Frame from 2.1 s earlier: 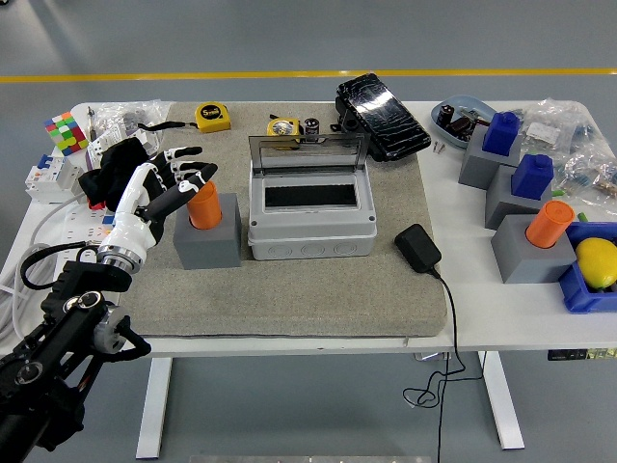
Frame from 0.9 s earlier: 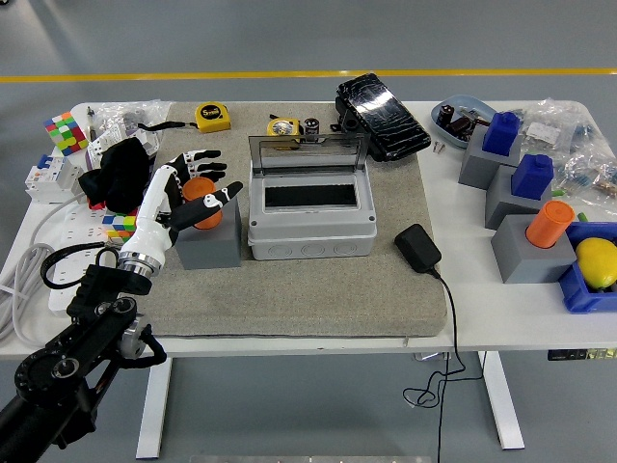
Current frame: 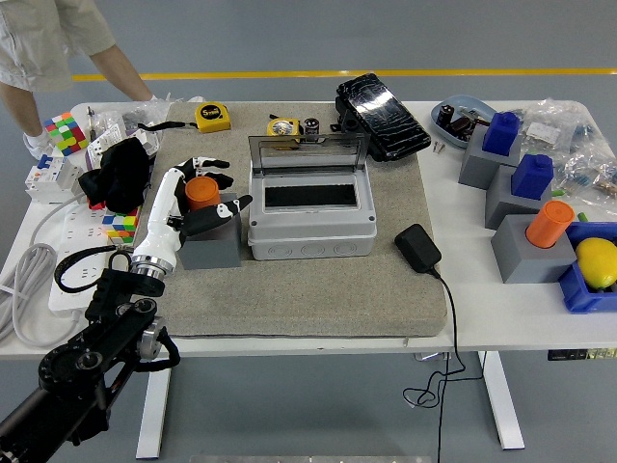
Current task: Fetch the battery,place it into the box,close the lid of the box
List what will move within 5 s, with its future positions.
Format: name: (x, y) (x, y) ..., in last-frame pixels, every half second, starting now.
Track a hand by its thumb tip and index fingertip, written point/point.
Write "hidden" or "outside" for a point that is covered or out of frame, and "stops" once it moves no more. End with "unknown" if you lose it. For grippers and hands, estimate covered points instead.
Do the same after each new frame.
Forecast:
orange cylindrical battery: (204, 203) (207, 202) (207, 203) (256, 181) (312, 183) (316, 188) (302, 193) (300, 198) stops
white and black robot hand: (251, 198)/(228, 165) (249, 187)/(232, 167) (243, 176)/(226, 183) (300, 171)/(281, 173) (354, 199)/(342, 179) (352, 211)/(348, 179) (347, 214)/(357, 165) (374, 204)/(381, 138) (373, 172)/(366, 110) (359, 172)/(350, 115) (362, 191)/(352, 135)

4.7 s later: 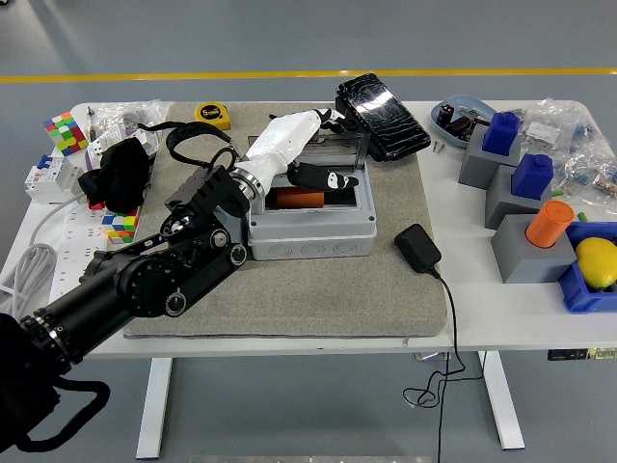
tinted transparent box lid: (308, 153) (310, 159) (315, 165) (315, 171) (314, 191) stops
white and black robot hand: (357, 181)/(350, 125) (366, 197)/(354, 141) (371, 211)/(364, 155) (369, 222)/(361, 169) (371, 234)/(361, 183) (330, 169)/(309, 126) (234, 150)/(216, 127) (164, 140)/(148, 130) (147, 142)/(130, 134) (147, 136)/(129, 126) (145, 135)/(128, 126)

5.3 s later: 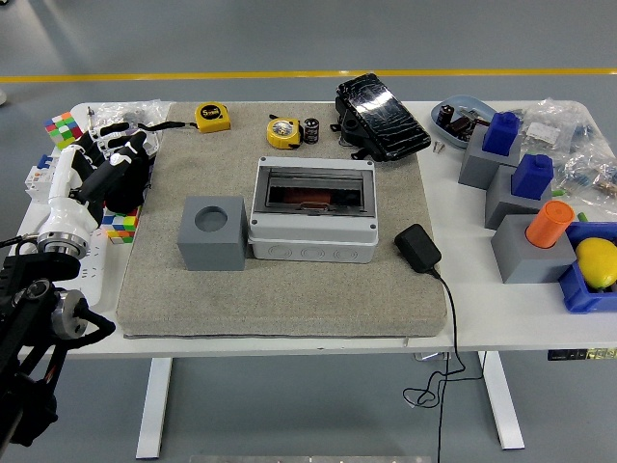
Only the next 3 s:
white and black robot hand: (145, 134)/(127, 125) (135, 133)/(120, 124) (139, 138)/(123, 129) (132, 127)/(117, 120) (130, 130)/(115, 123) (135, 119)/(121, 111) (141, 112)/(125, 104)

